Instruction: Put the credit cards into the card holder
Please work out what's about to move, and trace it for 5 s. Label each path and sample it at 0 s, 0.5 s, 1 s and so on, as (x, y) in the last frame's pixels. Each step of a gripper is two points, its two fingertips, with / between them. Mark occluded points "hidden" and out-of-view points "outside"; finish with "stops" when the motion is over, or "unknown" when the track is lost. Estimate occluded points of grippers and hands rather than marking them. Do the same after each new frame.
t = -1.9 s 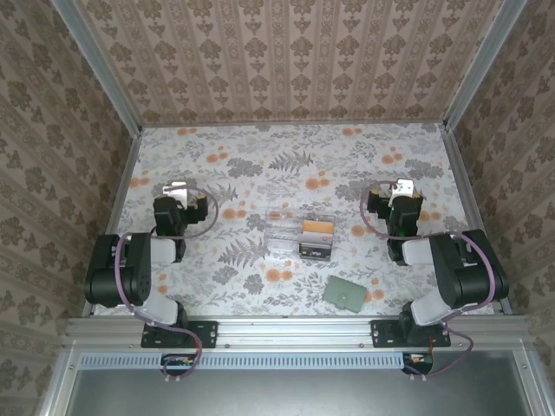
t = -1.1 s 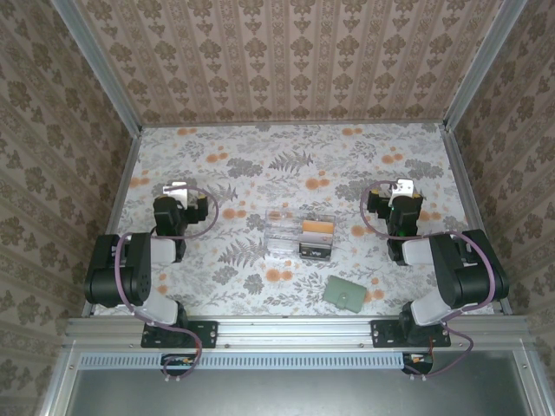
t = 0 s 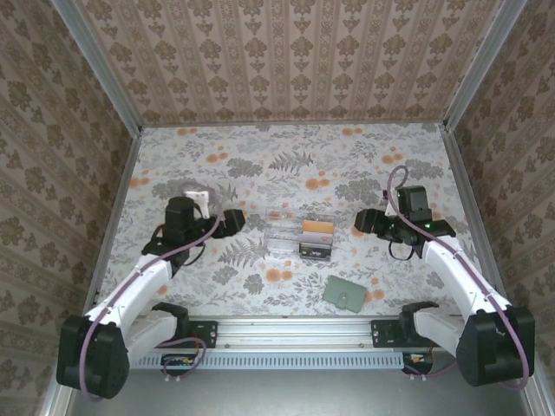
clear acrylic card stand: (299, 234) (299, 234) (298, 234) (298, 218) (299, 210) stops
green card holder wallet: (344, 294) (344, 294) (344, 294) (344, 294) (344, 294) (344, 294) (332, 286) (320, 278) (312, 274) (312, 267) (312, 267)
orange credit card: (317, 229) (317, 229) (317, 229) (317, 212) (318, 204) stops
black VIP card: (315, 251) (315, 251) (314, 251) (316, 235) (316, 226) stops
robot's left gripper: (217, 217)/(241, 214) (244, 242)/(266, 245) (260, 251)/(279, 251) (266, 238)/(284, 235) (264, 217)/(281, 210) (252, 223)/(271, 218) (250, 223)/(270, 219) (262, 234)/(280, 235) (296, 246)/(310, 252) (298, 256)/(309, 261) (303, 265)/(311, 267)
robot's right gripper: (357, 221)/(375, 227) (332, 255)/(345, 257) (319, 259)/(329, 261) (312, 246)/(322, 249) (310, 237)/(322, 240) (343, 277)/(354, 280) (323, 281)/(336, 283) (314, 267)/(321, 267) (320, 285)/(327, 286) (325, 269)/(332, 270) (323, 261)/(331, 262)

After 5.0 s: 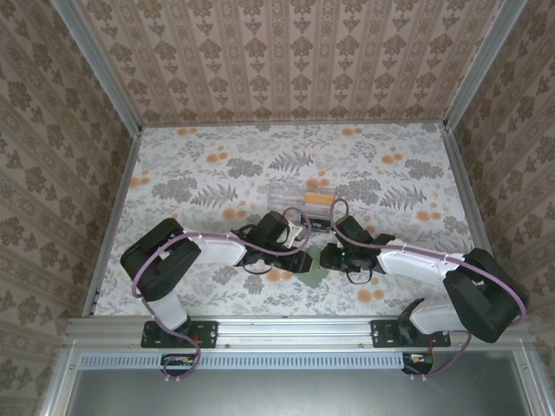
green card holder wallet: (312, 267) (321, 269) (326, 275) (325, 274) (324, 272) (324, 271) (323, 271) (321, 272) (318, 273) (312, 270) (311, 270)
robot's left gripper: (303, 265)/(311, 267) (310, 266)/(315, 266) (308, 271)/(317, 271) (312, 270)/(322, 270) (314, 269)/(317, 269) (316, 268)/(317, 267) (315, 268)/(316, 268) (311, 271)/(312, 271) (309, 270)/(310, 270) (301, 269)/(302, 269) (301, 268)/(306, 267)
robot's right gripper: (323, 261)/(331, 262) (324, 257)/(333, 259) (337, 261)/(347, 265) (337, 274)/(342, 277) (333, 272)/(339, 274) (326, 266)/(336, 269) (322, 267)/(336, 271) (320, 269)/(333, 271) (326, 268)/(327, 268) (342, 273)/(346, 273) (313, 264)/(323, 265)

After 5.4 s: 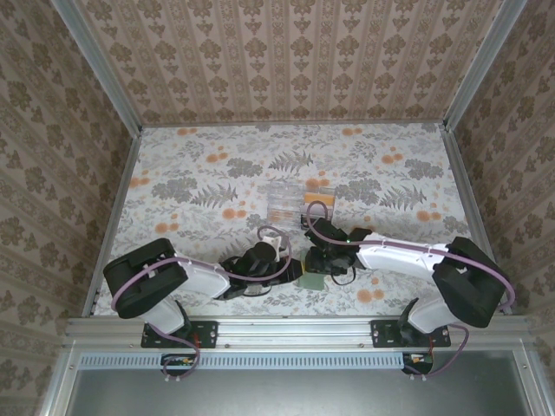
robot's left gripper: (302, 268)/(303, 268) (299, 271)/(299, 271) (297, 268)/(298, 268) (294, 268)/(294, 268) (293, 268)/(293, 268) (293, 268)/(294, 268) (293, 268)/(294, 268) (287, 269)/(296, 267) (271, 260)/(288, 258) (258, 236)/(280, 231) (253, 229)/(275, 221)
robot's right gripper: (310, 267)/(322, 268) (312, 271)/(320, 271) (315, 267)/(316, 267) (334, 272)/(337, 272) (340, 274)/(349, 273) (311, 258)/(314, 258) (326, 272)/(329, 272) (326, 272)/(330, 273) (325, 259)/(334, 262) (334, 180)/(351, 187) (314, 170)/(330, 176)

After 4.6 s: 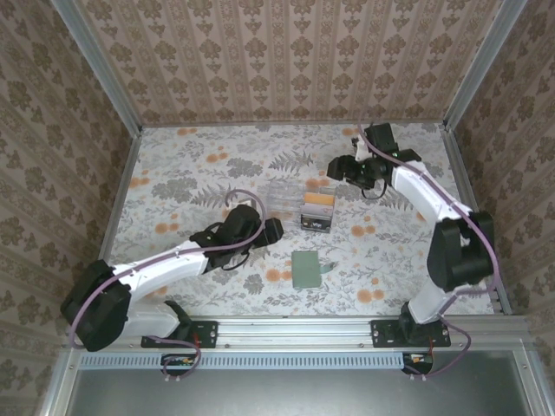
clear acrylic card stand: (301, 206) (301, 206) (300, 207) (301, 210) (300, 211) (310, 205) (314, 203) (317, 203) stops
orange credit card: (319, 201) (319, 201) (318, 202) (319, 207) (317, 210) (324, 205) (327, 206) (329, 206) stops
robot's left gripper: (255, 233)/(277, 227) (253, 229)/(275, 222) (254, 230)/(275, 222) (254, 229)/(275, 222) (254, 229)/(275, 222) (254, 229)/(275, 222) (255, 230)/(276, 223) (256, 230)/(277, 224) (256, 231)/(278, 224) (263, 226)/(285, 219) (264, 227)/(286, 220)
robot's right gripper: (329, 174)/(346, 180) (313, 172)/(328, 178) (311, 184)/(322, 189) (316, 193)/(324, 195) (317, 199)/(325, 198) (331, 195)/(335, 194) (340, 202)/(344, 201) (333, 195)/(346, 193) (326, 201)/(343, 195) (326, 203)/(345, 196) (330, 200)/(345, 194)

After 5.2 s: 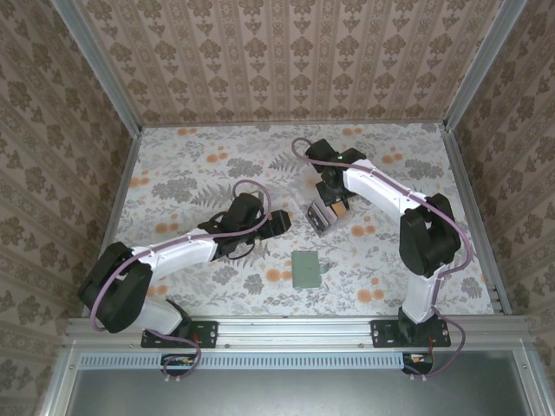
orange credit card: (334, 205) (336, 204) (339, 203) (342, 205) (338, 220) (329, 243) (321, 261) (318, 259) (324, 262) (333, 269) (341, 270)
robot's left gripper: (264, 228)/(286, 221) (265, 227)/(287, 221) (266, 227)/(287, 221) (267, 226)/(288, 219) (268, 225)/(288, 218) (268, 227)/(288, 220) (263, 231)/(284, 224) (263, 231)/(284, 224) (265, 233)/(285, 226) (280, 244)/(303, 243) (285, 248)/(311, 249)
robot's right gripper: (332, 198)/(346, 192) (337, 195)/(342, 192) (337, 196)/(339, 196) (340, 193)/(341, 192) (339, 223)/(339, 223) (325, 250)/(326, 249) (321, 256)/(322, 256) (318, 260)/(321, 260) (323, 258)/(324, 258) (334, 263)/(335, 263) (342, 265)/(342, 265)

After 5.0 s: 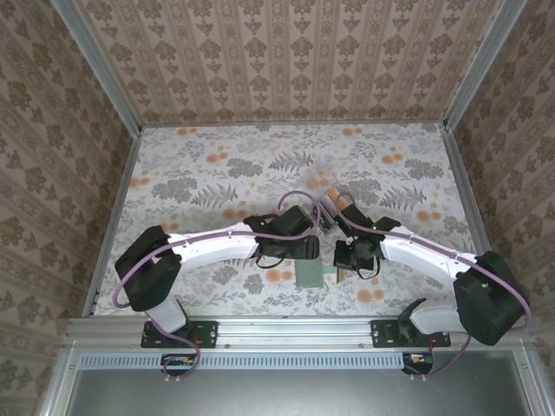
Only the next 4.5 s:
green card holder wallet: (309, 270) (306, 269) (303, 268) (301, 267) (300, 267) stops
orange credit card: (341, 270) (339, 269) (337, 268) (336, 268) (336, 268) (336, 268) (332, 265) (326, 261) (320, 259) (313, 260)
robot's left gripper: (285, 248)/(311, 249) (289, 254)/(320, 257) (284, 259)/(315, 262) (284, 260)/(312, 263) (285, 258)/(306, 259) (286, 257)/(287, 257) (272, 257)/(272, 257) stops
robot's right gripper: (341, 265)/(342, 265) (340, 267)/(340, 267) (339, 266)/(340, 266) (339, 267)/(340, 267) (339, 266)/(339, 266) (338, 265)/(339, 265) (338, 255)/(338, 256) (325, 254)/(325, 254) (320, 258)/(321, 258) (310, 256)/(311, 256)

